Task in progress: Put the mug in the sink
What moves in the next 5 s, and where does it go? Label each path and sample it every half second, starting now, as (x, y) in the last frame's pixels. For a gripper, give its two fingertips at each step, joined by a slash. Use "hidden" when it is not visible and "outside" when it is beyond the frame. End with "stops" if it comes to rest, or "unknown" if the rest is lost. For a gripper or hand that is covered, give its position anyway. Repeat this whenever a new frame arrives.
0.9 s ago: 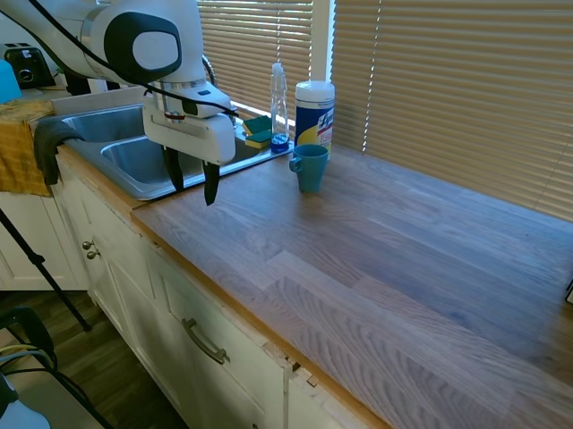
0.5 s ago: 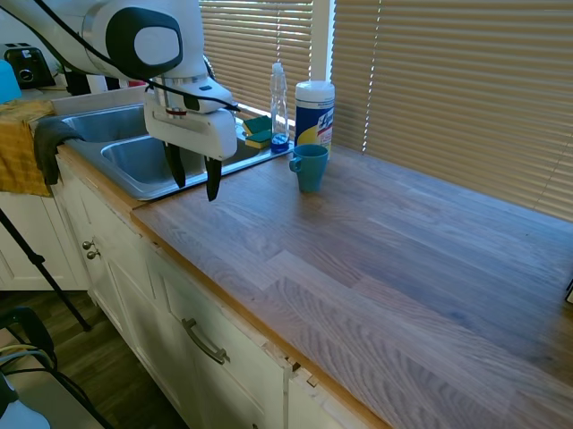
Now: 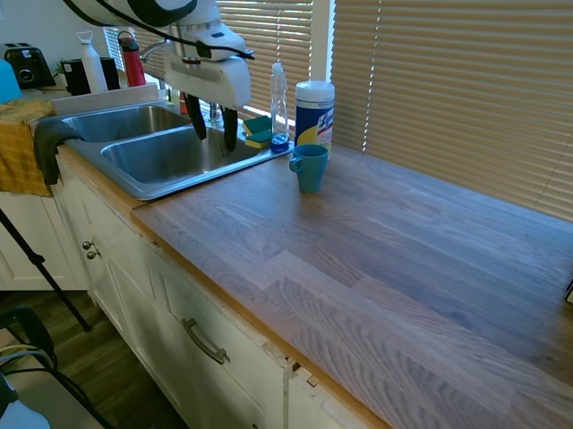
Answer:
teal mug: (310, 168) (310, 168) (310, 168) (310, 168) (310, 168) (310, 168) (302, 163) (274, 143) (245, 124) (228, 129) (220, 151)
robot gripper: (202, 139)/(230, 151) (244, 129)/(266, 142) (281, 131)/(298, 147) (288, 147)/(305, 162) (291, 152)/(304, 164) (294, 156)/(303, 164) (289, 153)/(295, 158) (260, 133)/(266, 138) (232, 113)/(238, 117) (215, 119)/(222, 122) (206, 141)/(213, 143)

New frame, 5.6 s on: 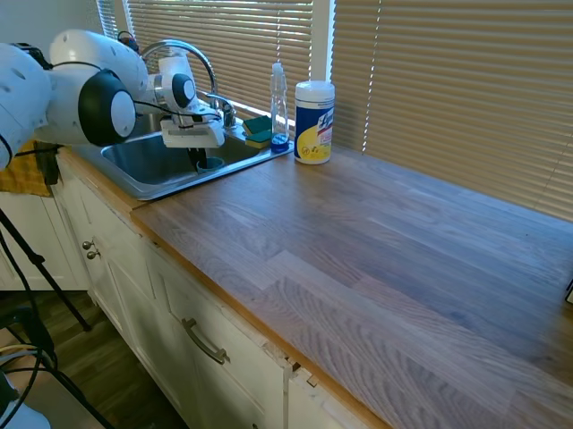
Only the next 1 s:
robot gripper: (196, 167)/(203, 168) (199, 175)/(207, 175) (201, 180)/(209, 179)

